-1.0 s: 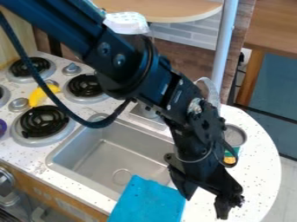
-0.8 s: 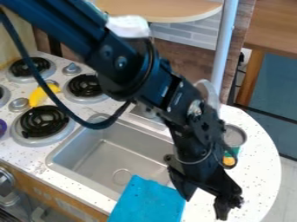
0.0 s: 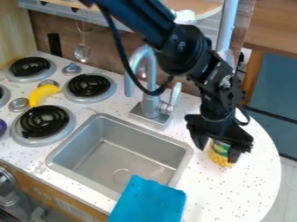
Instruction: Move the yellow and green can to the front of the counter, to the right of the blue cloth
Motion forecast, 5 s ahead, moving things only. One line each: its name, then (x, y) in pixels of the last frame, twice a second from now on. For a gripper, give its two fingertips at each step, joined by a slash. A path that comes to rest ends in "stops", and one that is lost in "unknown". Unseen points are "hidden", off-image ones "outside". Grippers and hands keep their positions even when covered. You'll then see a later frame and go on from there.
yellow and green corn can: (226, 145) (226, 145) (226, 145) (226, 145) (226, 145) (223, 149) (215, 158) (211, 173) (215, 188) (216, 192) (216, 192)
black robot gripper: (202, 150)/(231, 162) (208, 132)/(236, 143) (218, 121)/(245, 132) (221, 119)/(247, 130) (224, 116)/(249, 128) (220, 124)/(244, 136) (209, 139)/(234, 153) (207, 154)/(234, 168) (213, 168)/(241, 184) (217, 165)/(247, 181) (226, 147)/(255, 160)

